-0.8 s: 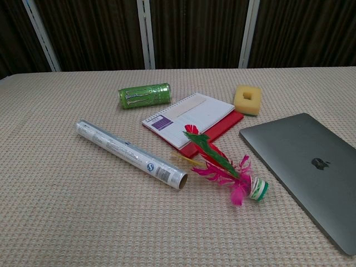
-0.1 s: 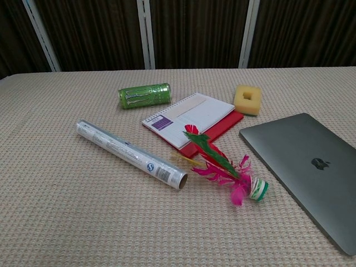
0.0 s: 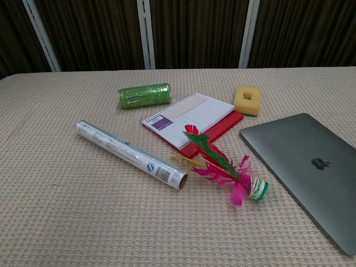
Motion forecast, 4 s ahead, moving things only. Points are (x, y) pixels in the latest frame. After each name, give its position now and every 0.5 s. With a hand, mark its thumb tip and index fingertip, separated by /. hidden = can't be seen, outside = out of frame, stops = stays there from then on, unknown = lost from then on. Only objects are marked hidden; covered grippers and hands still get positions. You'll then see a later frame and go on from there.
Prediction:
colorful feather shuttlecock: (225, 169) (225, 169) (225, 169) (225, 170) (224, 170) (225, 169) (229, 165) (251, 150) (260, 142)
robot hand: outside (324, 199)/(305, 157) (272, 186)/(254, 148) (234, 179)/(215, 139) (213, 178)/(197, 137) (204, 171)/(196, 146) (203, 159)/(206, 154) (240, 140)/(250, 137) (309, 130)/(311, 120)

